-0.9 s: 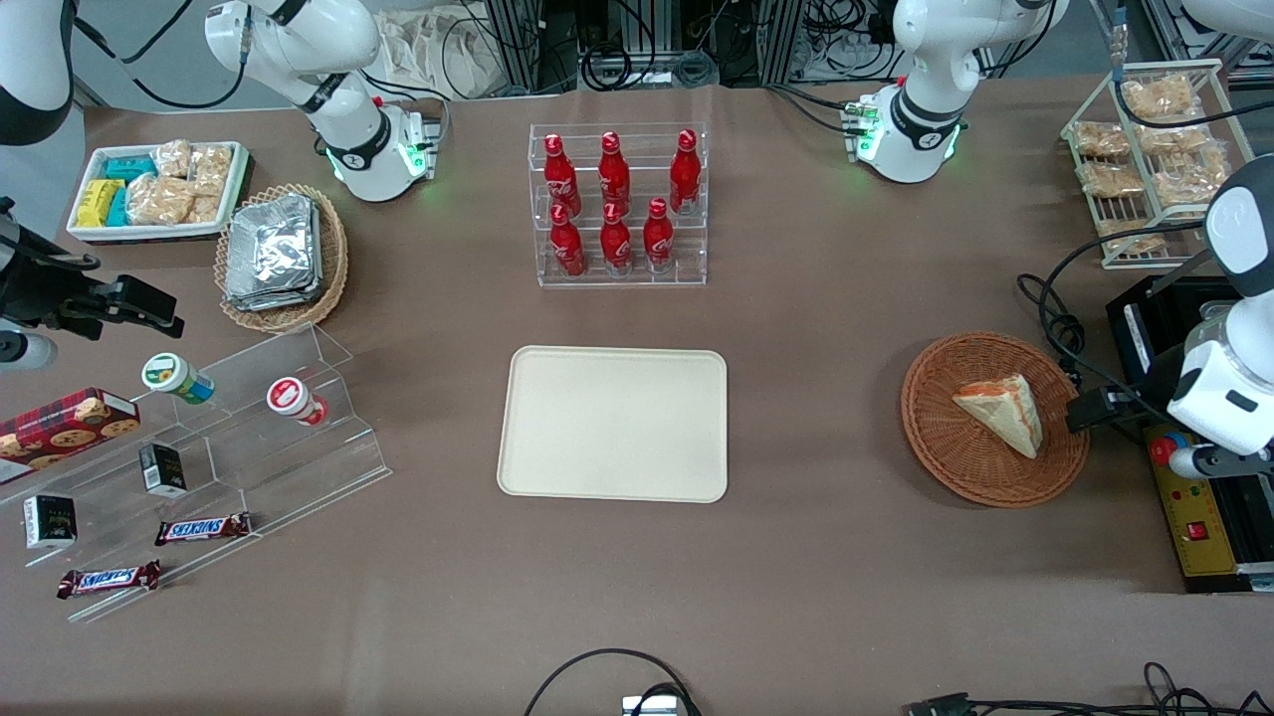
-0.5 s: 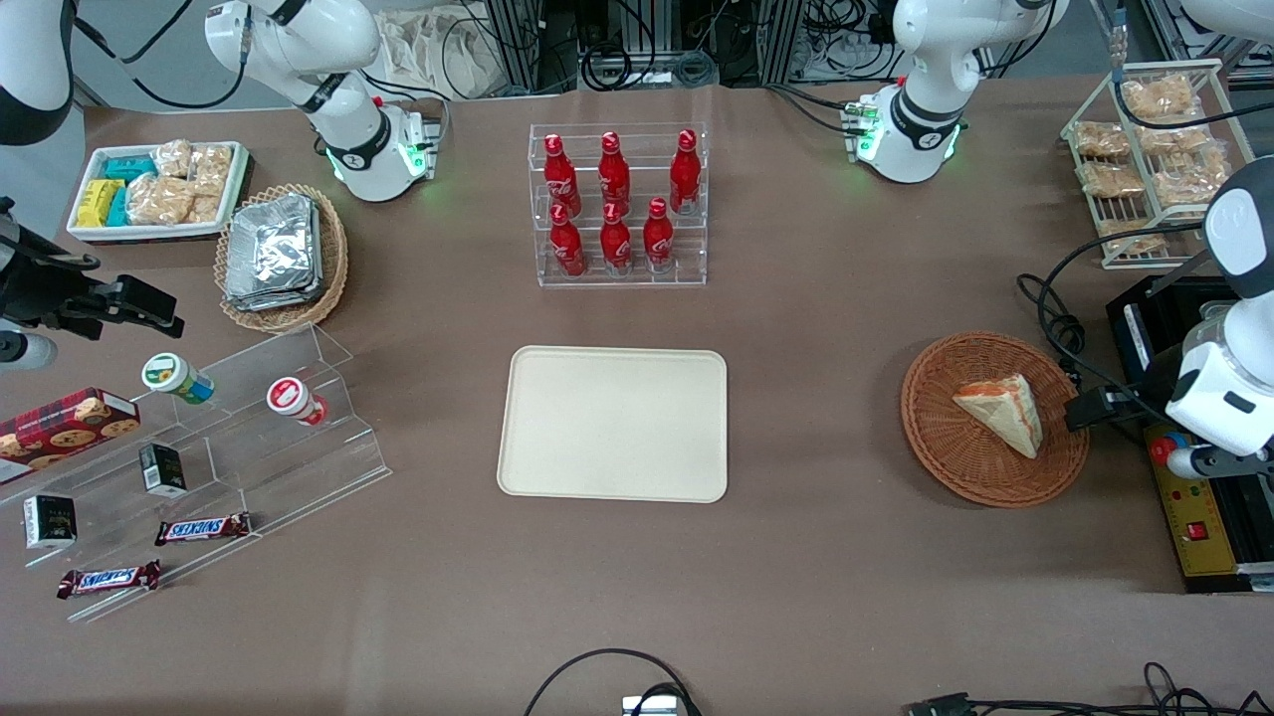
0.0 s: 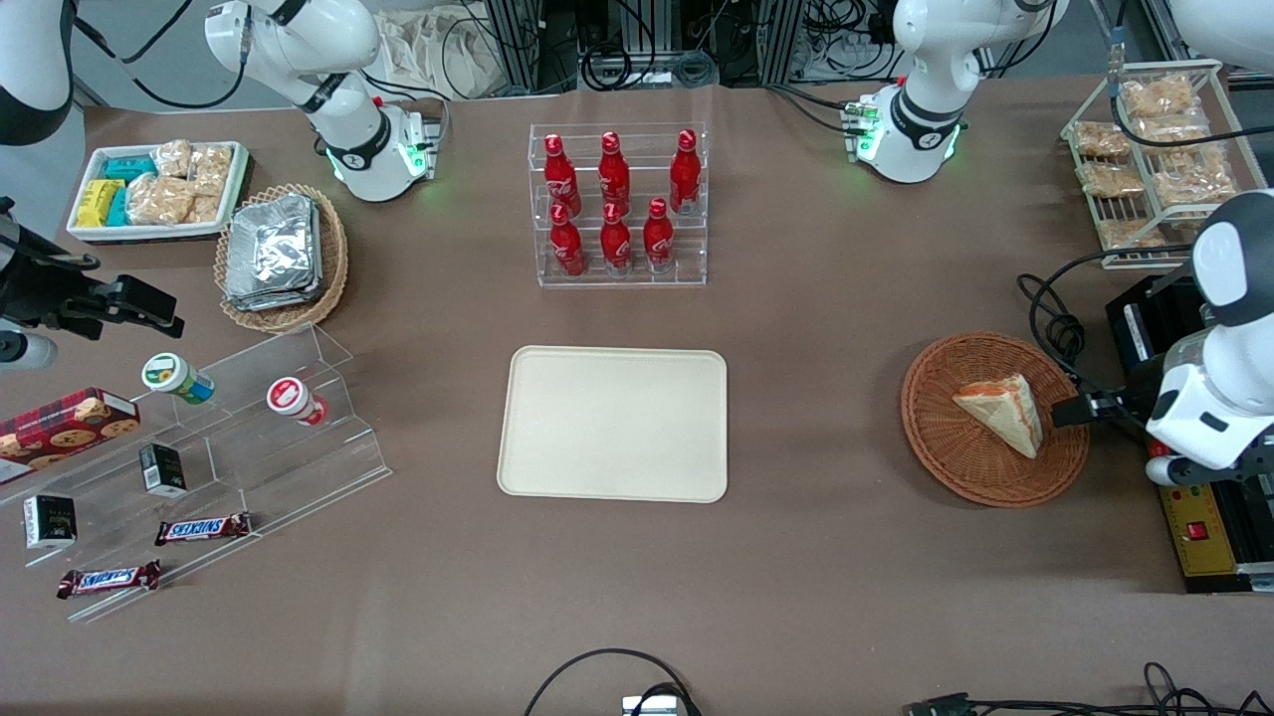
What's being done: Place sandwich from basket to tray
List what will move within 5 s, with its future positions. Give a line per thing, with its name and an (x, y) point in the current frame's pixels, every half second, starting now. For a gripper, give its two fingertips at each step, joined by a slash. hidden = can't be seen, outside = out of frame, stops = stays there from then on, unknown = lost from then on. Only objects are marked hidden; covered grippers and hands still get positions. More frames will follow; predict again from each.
triangular wrapped sandwich: (1003, 412) (1003, 412) (1003, 412) (1003, 412) (1003, 412) (1003, 412) (1005, 412) (1007, 408) (1024, 408) (1014, 421) (966, 433)
gripper: (1057, 419)/(1125, 407) (1055, 432)/(1107, 403) (1018, 411)/(1060, 378) (1011, 408)/(1050, 374) (1003, 406)/(1040, 372) (999, 404)/(1034, 371) (998, 400)/(1032, 366) (1006, 396)/(1026, 375) (1026, 391)/(1033, 383) (1049, 394)/(1058, 387) (964, 412)/(977, 407)

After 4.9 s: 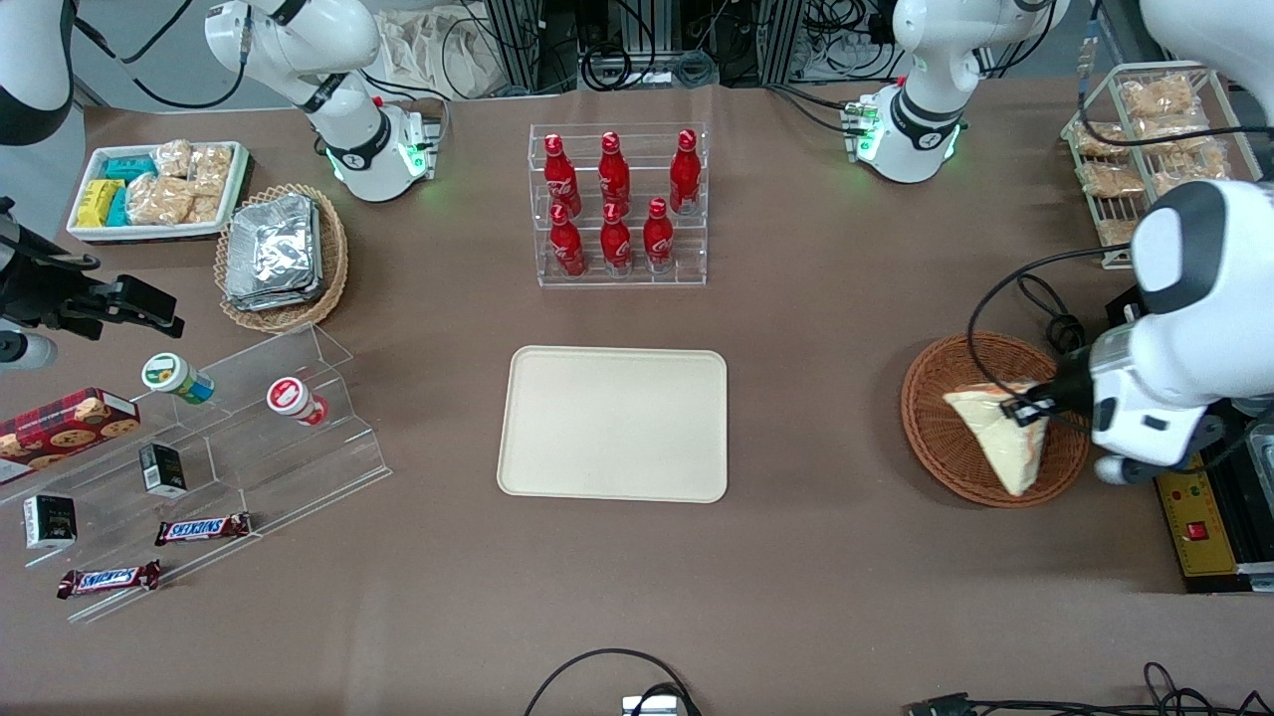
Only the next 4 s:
triangular wrapped sandwich: (1003, 432) (871, 436) (739, 441) (710, 436) hidden (701, 430) stops
gripper: (1003, 411)/(1013, 405) (841, 414)/(855, 411) (737, 421)/(746, 420) (718, 416)/(728, 415) (707, 408)/(718, 406) (696, 409)/(740, 403) (751, 410)/(810, 400) (852, 377)/(916, 365) (972, 373)/(1039, 358)

